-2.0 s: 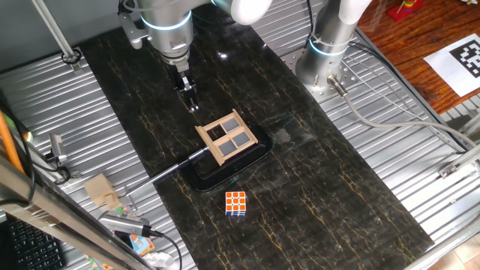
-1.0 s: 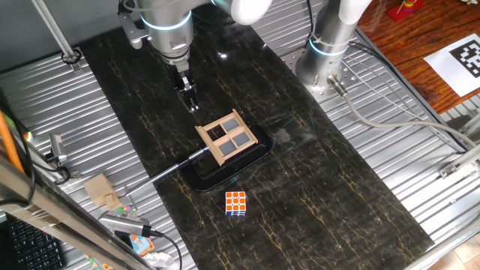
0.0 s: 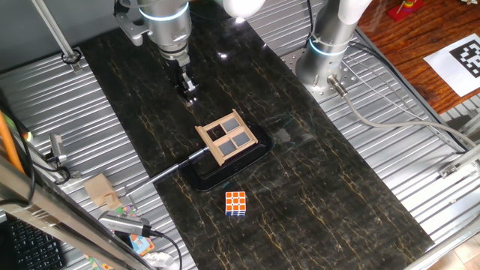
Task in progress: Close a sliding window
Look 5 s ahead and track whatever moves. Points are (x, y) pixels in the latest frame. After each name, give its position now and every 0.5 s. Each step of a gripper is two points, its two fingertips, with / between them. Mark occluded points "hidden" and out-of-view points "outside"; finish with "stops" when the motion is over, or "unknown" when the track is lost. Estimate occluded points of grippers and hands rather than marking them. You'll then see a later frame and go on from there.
gripper: (189, 104)/(181, 95) (185, 100)/(185, 100) (185, 100)/(185, 100) (185, 100)/(185, 100) (186, 100)/(186, 100) (186, 100)/(186, 100) (186, 100)/(186, 100) (187, 100)/(187, 100) (187, 100)/(187, 100) (188, 100)/(188, 100) (201, 110)/(201, 110)

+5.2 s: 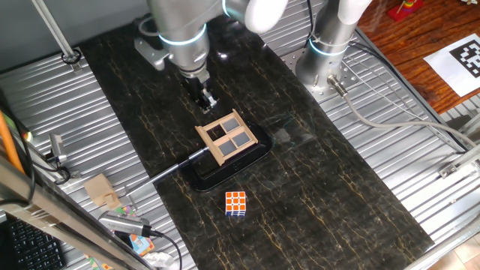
gripper: (204, 111)/(204, 111) (205, 114)/(205, 114) (205, 114)/(205, 114) (206, 113)/(206, 113) (205, 114)/(205, 114) (206, 113)/(206, 113) (206, 113)/(206, 113) (206, 114)/(206, 114) (223, 114)/(223, 114) (226, 117)/(222, 117) (230, 117)/(218, 120)

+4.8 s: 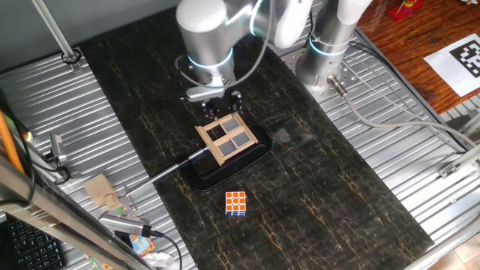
gripper: (230, 117)/(219, 119) (227, 119)/(215, 122) (225, 120)/(213, 123) (225, 120)/(213, 123) (225, 120)/(213, 123) (225, 120)/(213, 123) (226, 119)/(209, 125) (222, 125)/(205, 130) (223, 126)/(202, 133) stops

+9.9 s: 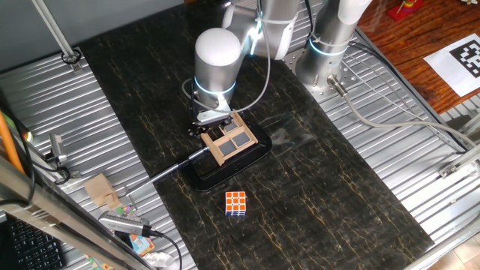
small wood-framed sliding window pane: (229, 125) (227, 127) (225, 127) (223, 129) (220, 130) stops
gripper: (221, 130)/(199, 137) (218, 132)/(200, 138) (217, 132)/(200, 138) (217, 133)/(200, 139) (214, 135)/(200, 139) (210, 137)/(203, 139) (211, 136)/(200, 140) (218, 130)/(197, 138) (226, 131)/(205, 134) (230, 139)/(223, 137) (237, 143)/(237, 143)

